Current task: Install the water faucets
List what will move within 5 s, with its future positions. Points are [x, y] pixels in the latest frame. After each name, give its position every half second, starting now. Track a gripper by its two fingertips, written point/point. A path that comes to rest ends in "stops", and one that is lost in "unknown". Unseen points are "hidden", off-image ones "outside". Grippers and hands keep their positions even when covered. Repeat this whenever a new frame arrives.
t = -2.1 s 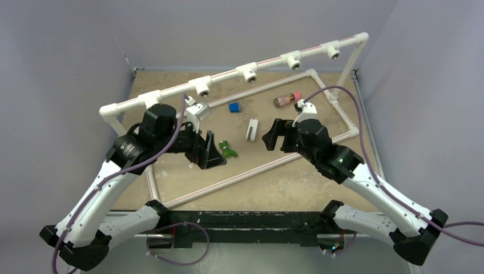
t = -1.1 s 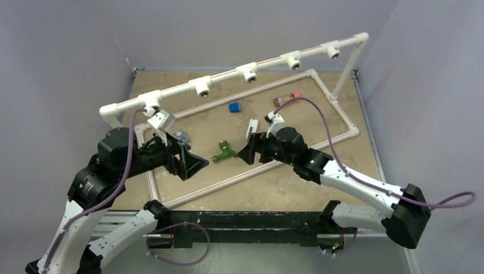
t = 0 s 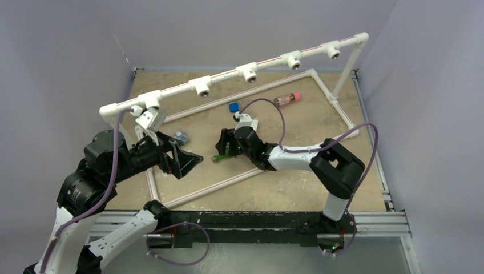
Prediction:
green faucet: [225, 152] [225, 152] [224, 152] [224, 153] [231, 151] [239, 146] [235, 140] [230, 143] [228, 146] [228, 148] [230, 149]
robot's left gripper: [185, 140]/[203, 154] [182, 139]/[201, 153] [181, 139]/[200, 153] [182, 140]/[201, 154] [190, 141]/[208, 153] [210, 150]/[225, 155] [222, 152]/[234, 150] [224, 150]/[232, 147] [221, 149]/[227, 147] stops
robot's right gripper: [217, 146]/[232, 143] [218, 146]/[232, 144] [217, 148]/[228, 146] [221, 150]/[228, 148] [228, 146]/[236, 144] [237, 138]/[244, 137] [230, 131]/[238, 131] [222, 133]/[230, 133] [223, 137]/[231, 138] [223, 139]/[232, 140] [224, 140]/[236, 141]

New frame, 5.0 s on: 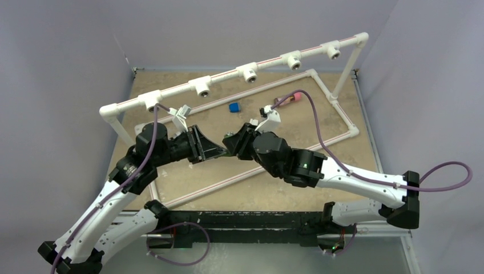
green faucet: [230, 149] [234, 153] [237, 153] [237, 156] [237, 157] [237, 157] [236, 156] [236, 154] [235, 146] [234, 133] [233, 119]
robot's left gripper: [223, 149]/[226, 148] [225, 154]/[227, 153] [228, 154]/[228, 154] [227, 157]/[225, 158] [227, 157]/[225, 158] [227, 157]/[225, 158] [227, 156]/[224, 158] [229, 153]/[225, 157] [213, 115]/[220, 121] [184, 69]/[186, 69] [166, 53]/[168, 53]
robot's right gripper: [225, 140]/[234, 140] [235, 149]/[249, 150] [250, 164]/[257, 158] [240, 167]/[246, 160] [237, 164]/[241, 157] [234, 163]/[238, 158] [235, 161]/[236, 160] [235, 160]/[236, 158] [246, 146]/[248, 144] [245, 126]/[248, 124] [234, 123]/[238, 121]

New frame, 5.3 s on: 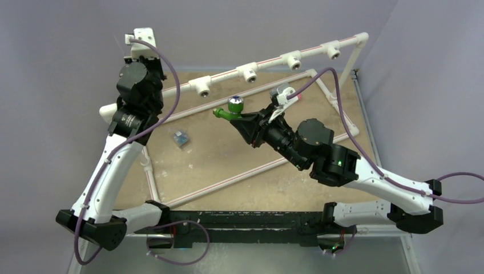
green faucet: [233, 112] [230, 111] [227, 113] [226, 113] [221, 116] [212, 116] [207, 116] [210, 110] [209, 109] stops
robot's left gripper: [146, 51]/[148, 51] [140, 59]/[142, 59] [145, 67]/[146, 67] stops
robot's right gripper: [233, 118]/[237, 115] [231, 116]/[234, 114] [228, 119]/[232, 116] [229, 120]/[233, 117] [220, 123]/[224, 120] [214, 122]/[218, 119] [208, 119]/[212, 117] [211, 114]/[215, 111] [211, 112]/[215, 110] [208, 110]/[212, 108] [207, 110]/[212, 108]

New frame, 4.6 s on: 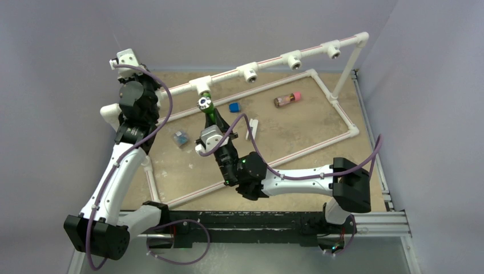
robot's left gripper: [146, 66]/[148, 65] [146, 65]/[148, 65] [147, 65]/[148, 64] [147, 64]/[148, 64] [148, 64]/[150, 64] [150, 65]/[151, 65] [150, 65]/[152, 65] [151, 65]/[152, 64] [151, 65]/[152, 64] [152, 64]/[154, 64] [157, 63]/[159, 63]

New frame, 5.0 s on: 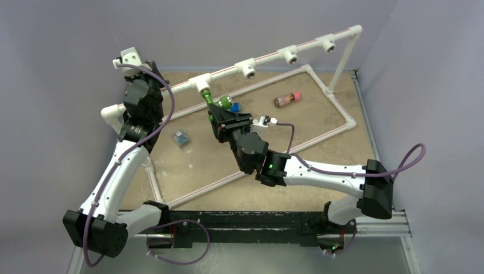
robot's left gripper: [157, 63]/[158, 63] [159, 63]/[161, 62] [165, 65]/[167, 64] [168, 65]/[169, 64] stops
robot's right gripper: [210, 105]/[210, 110] [211, 105]/[210, 110] [210, 101]/[210, 107] [208, 100]/[208, 107] [209, 101]/[208, 105] [209, 101]/[207, 105] [210, 99]/[205, 109] [219, 99]/[215, 111] [226, 102]/[224, 114] [252, 105]/[255, 112] [251, 108]/[271, 99]

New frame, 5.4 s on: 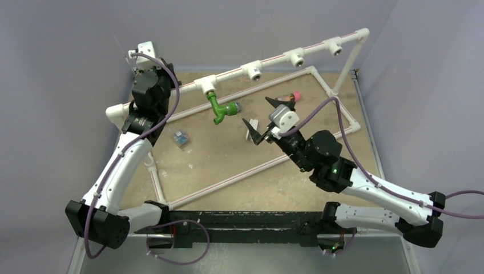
robot's right gripper: [244, 117]/[265, 97] [231, 129]/[243, 108] [217, 129]/[223, 113] [212, 116]/[216, 104] [216, 107]/[217, 106] [214, 106]/[218, 102] [211, 104]/[220, 99] [211, 93]/[220, 92] [219, 92]/[232, 91] [218, 108]/[239, 92] [206, 125]/[223, 108]

